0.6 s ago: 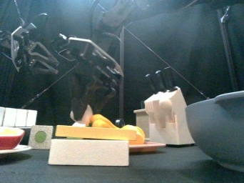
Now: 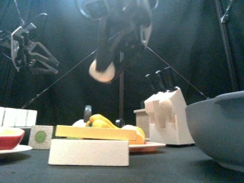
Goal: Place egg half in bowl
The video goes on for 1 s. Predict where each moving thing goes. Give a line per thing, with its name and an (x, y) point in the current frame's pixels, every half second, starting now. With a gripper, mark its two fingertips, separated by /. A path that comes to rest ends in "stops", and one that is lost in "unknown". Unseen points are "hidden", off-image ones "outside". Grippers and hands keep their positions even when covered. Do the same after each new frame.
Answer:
toy egg half: (102, 70) (198, 59) hidden
right gripper: (100, 71)/(109, 82) (207, 57)/(194, 80) (233, 56)/(207, 91)

